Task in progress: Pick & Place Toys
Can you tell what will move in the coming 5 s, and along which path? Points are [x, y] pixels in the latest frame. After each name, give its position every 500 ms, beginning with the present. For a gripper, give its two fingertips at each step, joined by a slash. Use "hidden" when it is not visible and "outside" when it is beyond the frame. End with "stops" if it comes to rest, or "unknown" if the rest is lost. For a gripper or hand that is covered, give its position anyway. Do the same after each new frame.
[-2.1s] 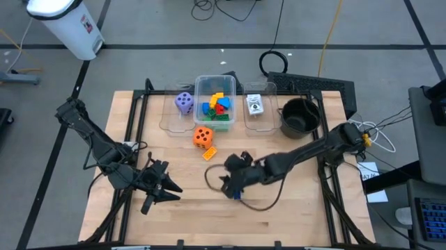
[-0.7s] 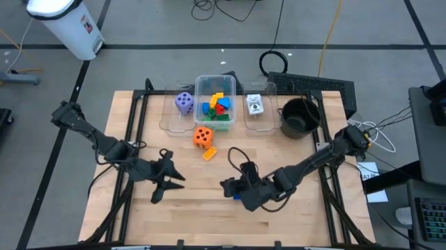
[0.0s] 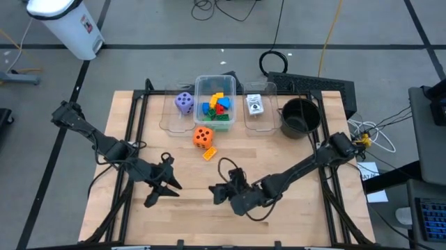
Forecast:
robot's left gripper: [182, 190]/[180, 197] [182, 190]/[180, 196] [183, 188]/[180, 195] [183, 188]/[181, 195] [184, 186]/[182, 193] [184, 186]/[182, 193] [185, 186]/[183, 193] [187, 180]/[187, 186] [189, 175]/[189, 181] [191, 171]/[191, 177] [192, 166]/[193, 171]
robot's right gripper: [209, 186]/[215, 185] [221, 197]/[228, 195] [228, 197]/[236, 195] [244, 190]/[252, 188] [244, 184]/[252, 180] [250, 191]/[256, 184] [249, 192]/[254, 185] [255, 191]/[260, 180] [257, 195]/[265, 183] [261, 190]/[266, 182] [246, 185]/[249, 180]

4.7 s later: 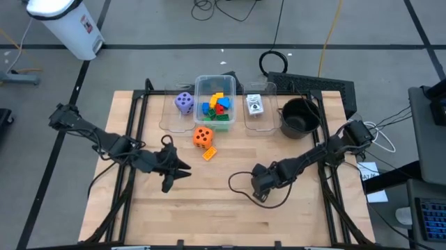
blue toy block: hidden [235, 168] [227, 148] [226, 145] [226, 145] [226, 145] [226, 146] [226, 146] [223, 130] [214, 93] hidden
robot's left gripper: [191, 169]/[192, 175] [195, 159]/[197, 164] [207, 129]/[207, 132] [220, 135]/[219, 142] [226, 136]/[225, 145] [234, 141]/[233, 150] [234, 143]/[233, 148] [234, 145]/[233, 150] [233, 131]/[233, 137] [219, 92]/[221, 98] [220, 92]/[222, 97]
robot's right gripper: [260, 187]/[264, 182] [231, 171]/[233, 167] [224, 153]/[225, 148] [223, 149]/[223, 145] [223, 150]/[223, 145] [223, 151]/[223, 147] [223, 153]/[223, 149] [223, 157]/[222, 151] [222, 153]/[221, 145] [220, 139]/[221, 132] [221, 139]/[225, 132]

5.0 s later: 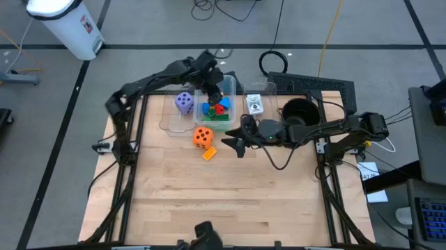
robot's left gripper: [220, 92]/[222, 97] [222, 102]/[224, 106] [219, 107]/[222, 113] [218, 100]/[221, 106] [215, 94]/[219, 101] [200, 115]/[204, 121] [193, 147]/[196, 152] [187, 161]/[190, 165] [198, 138]/[202, 141] [206, 138]/[210, 140] [206, 137]/[210, 139]
robot's right gripper: [221, 139]/[225, 132] [233, 149]/[238, 142] [237, 151]/[241, 143] [237, 151]/[241, 143] [239, 155]/[241, 147] [238, 157]/[238, 149] [230, 148]/[233, 142] [217, 159]/[219, 154] stops

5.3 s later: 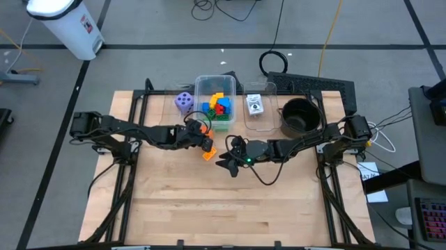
orange die: [204, 136] [205, 137] [201, 142] [197, 148] stops
yellow-orange toy brick: [210, 153] [210, 153] [211, 159] [213, 165] stops
robot's left gripper: [205, 135]/[210, 137] [203, 140]/[207, 142] [204, 176]/[206, 180] [197, 156]/[200, 160] [196, 142]/[200, 146] [189, 140]/[196, 147] [189, 138]/[197, 148] [189, 138]/[197, 148] [189, 139]/[198, 149] [191, 144]/[201, 156] [192, 144]/[202, 156]

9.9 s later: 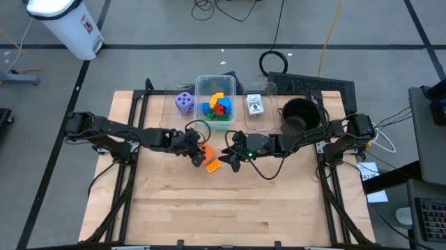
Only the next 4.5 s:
orange die: [205, 153] [201, 151] [188, 126] [179, 114] [177, 119] [177, 119] [178, 121] [181, 121] [184, 122] [185, 122]
robot's left gripper: [196, 151]/[200, 154] [196, 146]/[198, 149] [183, 111]/[187, 115] [171, 106]/[175, 109] [174, 113]/[177, 115] [177, 114]/[179, 116] [178, 116]/[181, 119] [177, 116]/[185, 122] [183, 106]/[191, 114] [188, 82]/[196, 90]

